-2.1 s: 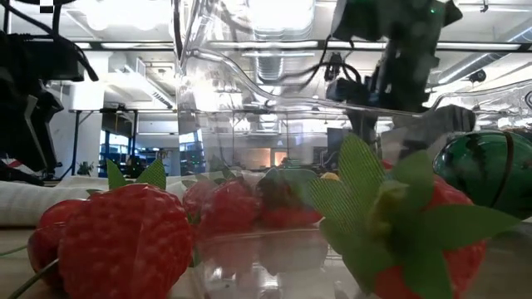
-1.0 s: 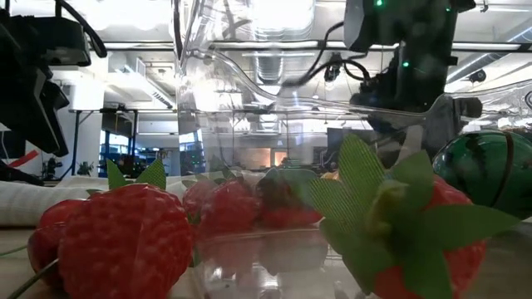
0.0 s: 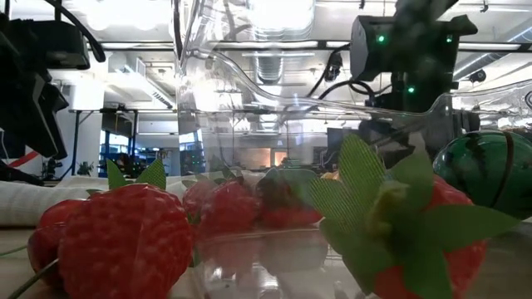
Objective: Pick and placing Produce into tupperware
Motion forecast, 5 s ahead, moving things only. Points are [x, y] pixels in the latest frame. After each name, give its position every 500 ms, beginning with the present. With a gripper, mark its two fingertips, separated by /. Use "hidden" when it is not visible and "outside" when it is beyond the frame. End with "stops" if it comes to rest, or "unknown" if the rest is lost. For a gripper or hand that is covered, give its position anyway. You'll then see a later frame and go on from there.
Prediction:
red toy apple: hidden hidden hidden [401, 165] [447, 112] [504, 45] [424, 129] [378, 178] stops
leafy toy strawberry: [418, 236] [418, 236] [418, 236] [418, 236] [418, 236] [418, 236] [351, 234] [318, 231] stops
robot's left gripper: [62, 157]/[54, 155] [62, 159]/[53, 157] [62, 159]/[53, 157] [62, 159]/[53, 157] [64, 157]/[57, 152] [48, 160]/[55, 149] [45, 149]/[51, 134] [122, 112]/[125, 98] [167, 112]/[171, 96] [207, 106]/[212, 91] [225, 85]/[231, 67]
robot's right gripper: [393, 185]/[423, 178] [400, 194]/[431, 187] [401, 193]/[427, 187] [385, 179]/[410, 176] [377, 21]/[387, 56] outside/[499, 24] outside/[452, 43] outside/[409, 23] outside/[409, 24] outside/[398, 20] outside

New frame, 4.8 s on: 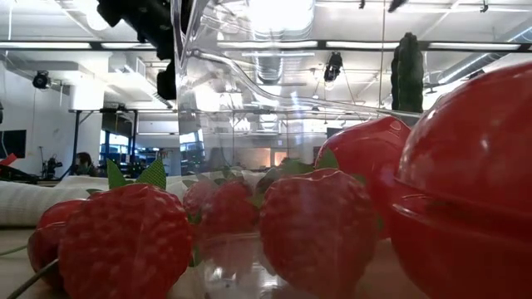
robot's left gripper: [223, 91]/[228, 74] [231, 79]/[238, 60] [232, 81]/[239, 63] [228, 92]/[236, 76] [212, 140]/[221, 127] [216, 119]/[224, 104] [212, 134]/[218, 122] [220, 139]/[218, 134] [226, 187]/[225, 189] [237, 180]/[237, 183] [242, 187]/[241, 190]
robot's right gripper: outside/[387, 13] outside outside outside outside outside outside outside outside/[349, 0] stops

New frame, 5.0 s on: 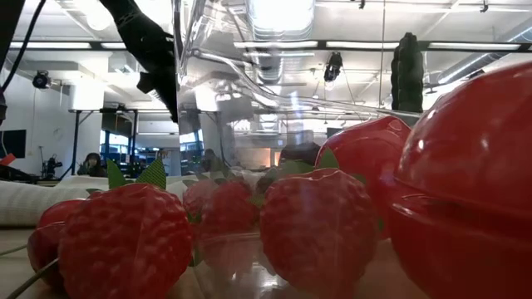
robot's left gripper: [242, 186]/[242, 189] [258, 176]/[259, 175] [257, 194]/[258, 195] [235, 162]/[235, 163] [235, 175]/[235, 177] [241, 171]/[237, 176] [253, 179]/[247, 187] [264, 177]/[260, 184] [275, 178]/[273, 184] [273, 180]/[272, 185] [264, 187]/[264, 192]

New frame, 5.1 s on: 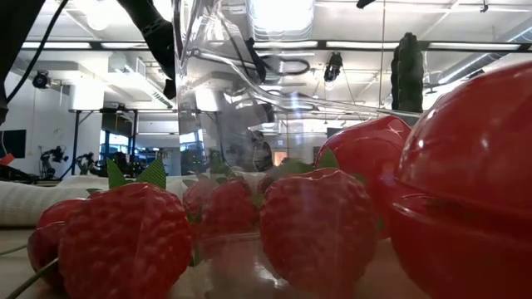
leafy toy strawberry: [318, 231] [318, 231] [318, 231] [318, 231] [318, 231] [318, 231] [319, 231] [292, 233] [279, 234] stops
small toy cherry: hidden hidden hidden [264, 135] [287, 27] hidden hidden hidden hidden hidden hidden
robot's left gripper: [264, 188]/[264, 192] [263, 189]/[263, 193] [264, 189]/[263, 192] [264, 165]/[264, 167] [282, 32]/[283, 19] outside outside outside outside [192, 9]/outside [121, 112]/[122, 90]
robot's right gripper: outside/[356, 8] outside/[356, 8] outside/[356, 8] outside/[356, 7] outside outside outside outside outside outside/[408, 22] [406, 60]/[434, 65]

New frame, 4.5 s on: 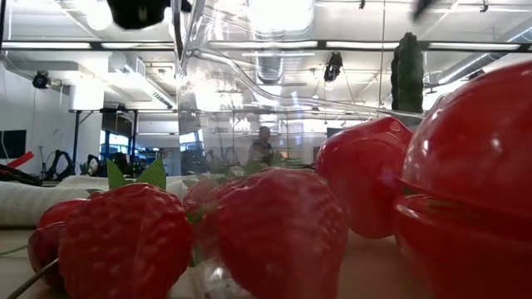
robot's left gripper: [192, 9]/outside [121, 112]/[122, 90] [109, 126]/[110, 105] [106, 125]/[103, 105] [117, 128]/[117, 110] [120, 133]/[122, 117] [118, 135]/[121, 119] [122, 137]/[124, 119] [125, 137]/[127, 120] [124, 138]/[125, 120] [121, 137]/[119, 119]
robot's right gripper: outside/[408, 22] [406, 60]/[434, 65] [389, 77]/[432, 80] [342, 76]/[390, 87] [352, 76]/[404, 89] [422, 163]/[478, 157] [424, 196]/[484, 195] [427, 201]/[466, 201] [437, 202]/[456, 202] [411, 179]/[421, 180] [394, 11]/[403, 24]

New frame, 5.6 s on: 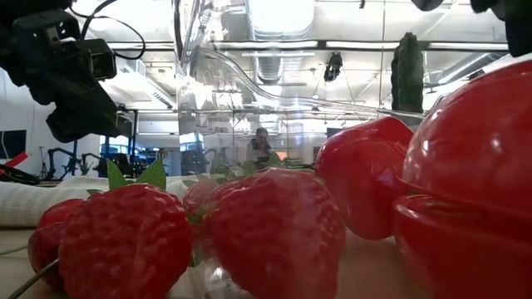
robot's left gripper: [117, 136]/[115, 115] [122, 120]/[116, 97] [150, 52]/[138, 23] [91, 19]/outside outside [19, 123]/outside [85, 139]/outside [110, 165]/[42, 159] [111, 203]/[48, 218] [119, 214]/[66, 231] [95, 228]/[62, 238]
robot's right gripper: [489, 15]/[521, 49] [400, 7]/[440, 45] [418, 33]/[443, 58] [443, 16]/[456, 46] [459, 8]/[464, 40] [483, 12]/[487, 44] [490, 39]/[498, 61] [498, 53]/[509, 66] [496, 53]/[507, 66] [490, 52]/[503, 66] [490, 52]/[503, 66]

